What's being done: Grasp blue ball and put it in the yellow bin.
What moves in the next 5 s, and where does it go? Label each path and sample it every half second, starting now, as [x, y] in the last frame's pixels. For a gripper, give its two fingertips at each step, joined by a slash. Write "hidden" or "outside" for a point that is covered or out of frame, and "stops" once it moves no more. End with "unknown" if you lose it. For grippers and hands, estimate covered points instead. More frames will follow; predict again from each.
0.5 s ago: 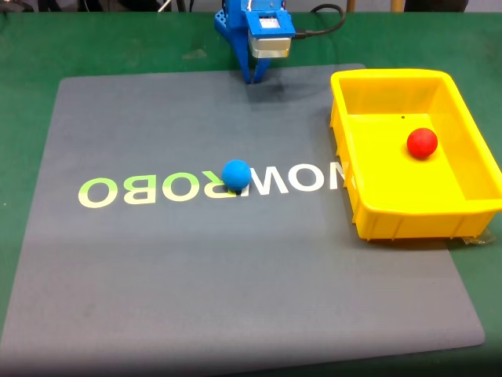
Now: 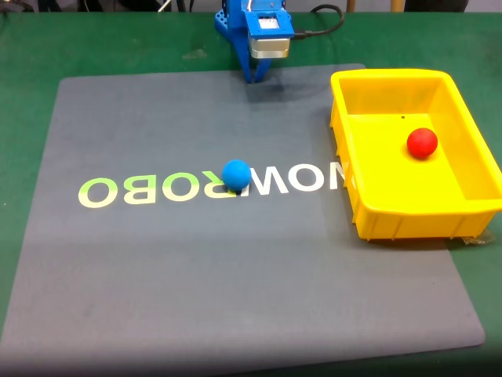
blue ball: [236, 175] [236, 175] [236, 175] [236, 175] [236, 175] [232, 176] [247, 152] [276, 113] [408, 80] [414, 112] [399, 153]
blue robot gripper: [249, 82]/[256, 82] [225, 85]/[257, 86] [201, 88]/[258, 91] [192, 133]/[256, 135] [202, 167]/[262, 165] [213, 181]/[252, 179] [234, 164]/[264, 163] [261, 127]/[293, 127] [396, 98]/[423, 89] [410, 101]/[442, 88] [371, 93]/[405, 80]

